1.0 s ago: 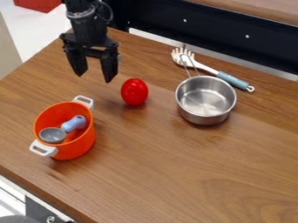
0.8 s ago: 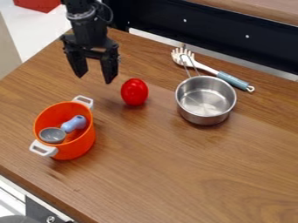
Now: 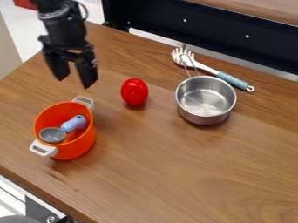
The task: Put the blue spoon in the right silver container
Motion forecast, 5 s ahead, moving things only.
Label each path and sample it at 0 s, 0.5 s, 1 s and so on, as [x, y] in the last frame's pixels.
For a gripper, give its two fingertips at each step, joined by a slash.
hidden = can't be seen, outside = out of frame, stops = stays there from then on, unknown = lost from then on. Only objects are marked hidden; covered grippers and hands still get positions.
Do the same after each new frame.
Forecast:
blue-handled gray spoon: [63, 130] [63, 130] [63, 130] [62, 130] [61, 128] [61, 128] [59, 128] [55, 117] [58, 99] [74, 83] [122, 61]
black robot gripper: [62, 79]/[87, 87] [49, 96]/[72, 106] [52, 109]/[71, 119] [53, 114]/[72, 124] [53, 118]/[74, 129] [54, 122]/[73, 133] [56, 125]/[69, 133] [52, 114]/[64, 120] [55, 95]/[68, 101] [70, 79]/[84, 85] [116, 57]/[133, 59]

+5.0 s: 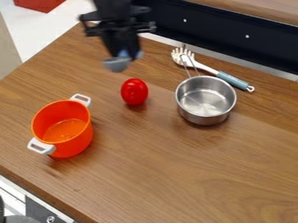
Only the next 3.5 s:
blue-handled gray spoon: [122, 61] [177, 74] [195, 73] [196, 82] [198, 92] [199, 100] stops
black robot gripper: [116, 57]/[133, 59] [171, 70]/[187, 71] [188, 71]/[203, 72] [188, 80]/[208, 81] [188, 89]/[213, 90] [185, 95]/[216, 96] [174, 90]/[210, 89] [145, 71]/[182, 73]

